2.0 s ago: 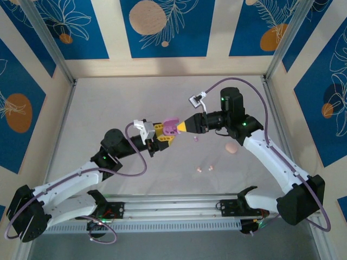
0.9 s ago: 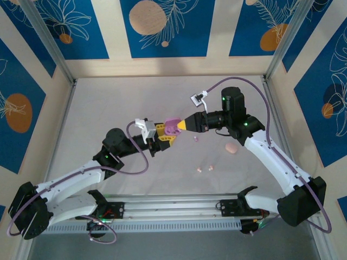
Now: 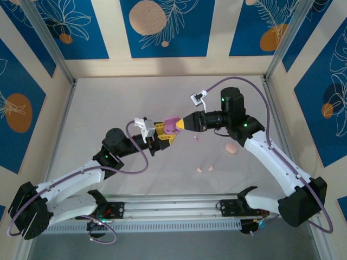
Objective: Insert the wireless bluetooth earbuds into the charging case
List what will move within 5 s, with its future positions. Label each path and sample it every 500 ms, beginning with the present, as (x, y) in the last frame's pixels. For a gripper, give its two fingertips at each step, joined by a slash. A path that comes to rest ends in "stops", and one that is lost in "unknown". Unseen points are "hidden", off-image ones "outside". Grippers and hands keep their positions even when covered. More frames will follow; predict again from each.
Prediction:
purple earbud: (177, 129) (176, 129) (175, 128) (175, 128) (175, 128) (176, 129) (176, 130) (172, 128) (171, 128) stops
robot's right gripper: (176, 125)/(177, 125) (176, 124)/(176, 124) (175, 124)/(176, 124) (175, 123)/(176, 123) (175, 124)/(177, 123) (177, 123)/(180, 122) (182, 123)/(185, 121) (203, 123)/(208, 125) (199, 139)/(203, 140) (195, 135)/(199, 136) (190, 140)/(194, 140)

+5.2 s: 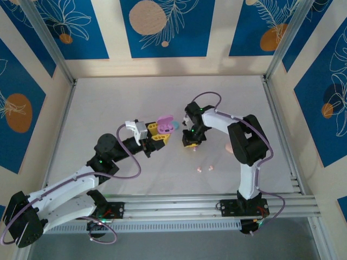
purple charging case: (165, 125) (165, 126) (164, 126) (164, 126) (164, 126) (164, 126) (164, 125) (165, 124) (169, 123) (173, 122) (174, 123)
purple earbud: (169, 129) (169, 129) (168, 129) (168, 129) (168, 129) (168, 129) (168, 129) (169, 127) (174, 126) hidden (178, 127)
purple earbud: (194, 149) (192, 152) (192, 152) (192, 152) (193, 152) (193, 152) (190, 145) (183, 132) (178, 126) (173, 127) (172, 127)
robot's left gripper: (166, 127)/(169, 133) (165, 127)/(168, 134) (165, 128)/(168, 134) (165, 128)/(168, 134) (165, 128)/(168, 134) (165, 128)/(168, 134) (165, 127)/(168, 134) (164, 125)/(168, 130) (169, 125)/(173, 130) (173, 124)/(177, 130) (175, 125)/(178, 131)
robot's right gripper: (186, 146)/(190, 146) (191, 140)/(197, 140) (189, 150)/(196, 150) (190, 150)/(195, 150) (189, 148)/(194, 148) (190, 150)/(194, 149) (188, 146)/(191, 146) (181, 125)/(183, 126) (178, 120)/(178, 122) (171, 124)/(172, 125) (171, 121)/(173, 122)

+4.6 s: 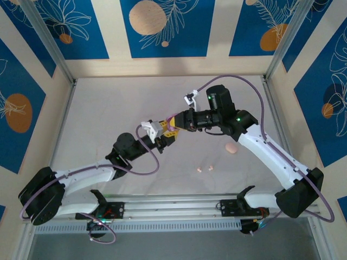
purple charging case: (173, 122) (175, 123) (175, 124) (176, 124) (176, 123) (175, 124) (177, 127) (177, 129) (177, 129) (178, 127) (179, 124)
robot's right gripper: (171, 123)/(173, 124) (171, 121)/(173, 122) (171, 123)/(174, 124) (171, 123)/(175, 124) (171, 123)/(176, 123) (180, 117)/(185, 116) (178, 110)/(185, 112) (177, 124)/(183, 126) (179, 127)/(181, 130) (179, 127)/(180, 129) (182, 122)/(183, 124)

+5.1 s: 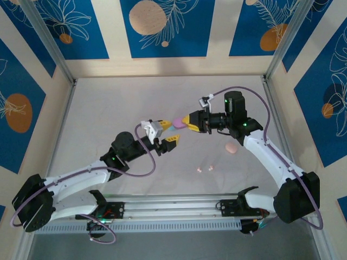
purple charging case: (179, 123) (188, 131) (188, 131) (190, 130) stops
pink charging case: (232, 148) (232, 148) (232, 148) (232, 148) (232, 148) (232, 148) (230, 148) (226, 150) (221, 153) (220, 154) (216, 150)
robot's left gripper: (172, 125)/(179, 135) (158, 121)/(170, 132) (155, 124)/(168, 134) (155, 123)/(168, 134) (155, 123)/(170, 135) (155, 122)/(171, 135) (156, 121)/(172, 134) (152, 120)/(169, 130) (147, 119)/(165, 127) stops
robot's right gripper: (184, 121)/(185, 124) (191, 128)/(193, 130) (190, 128)/(193, 131) (190, 127)/(195, 130) (199, 124)/(206, 128) (236, 134)/(241, 141) (230, 137)/(235, 144) (222, 143)/(228, 149) (218, 147)/(226, 153) (218, 150)/(227, 154) (217, 153)/(227, 156)

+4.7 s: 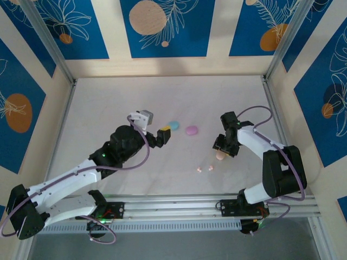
pink charging case: (221, 154) (213, 146) (205, 138) (197, 134) (190, 136) (188, 136) (187, 135) (186, 130) (187, 130) (184, 131) (181, 133)
robot's left gripper: (150, 118)/(169, 126) (145, 118)/(164, 125) (142, 117)/(159, 120) (162, 120)/(170, 123) (181, 129)/(186, 134) (186, 134)/(188, 136) (182, 132)/(184, 133) (183, 127)/(184, 127) (183, 127)/(185, 127) (182, 127)/(185, 127) (179, 130)/(182, 141)
robot's right gripper: (217, 149)/(227, 153) (217, 153)/(227, 157) (214, 147)/(221, 149) (189, 143)/(194, 137) (184, 143)/(188, 136) (183, 141)/(187, 134) (186, 142)/(192, 131) (186, 138)/(192, 126) (186, 137)/(191, 126) (187, 135)/(189, 128) (183, 139)/(183, 133)

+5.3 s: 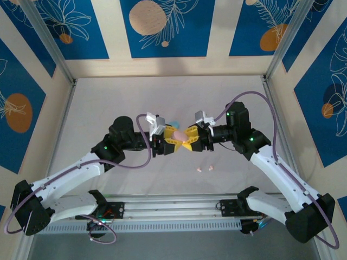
pink charging case: (180, 136) (180, 136) (181, 136) (181, 136) (182, 135) (182, 134) (179, 131) (177, 128) (174, 126) (172, 124) (171, 123)
robot's left gripper: (180, 134)/(182, 143) (179, 136)/(181, 147) (180, 136)/(181, 144) (181, 135)/(182, 144) (181, 136)/(182, 143) (181, 136)/(182, 142) (180, 139)/(181, 146) (178, 134)/(180, 140) (173, 128)/(176, 133) (172, 126)/(175, 132) (171, 126)/(174, 132)
robot's right gripper: (183, 143)/(183, 136) (183, 143)/(183, 137) (183, 143)/(183, 136) (183, 142)/(183, 136) (183, 143)/(183, 135) (185, 140)/(184, 132) (184, 129)/(187, 121) (190, 124)/(195, 116) (209, 128)/(214, 131) (205, 158)/(210, 161) (198, 163)/(204, 164)

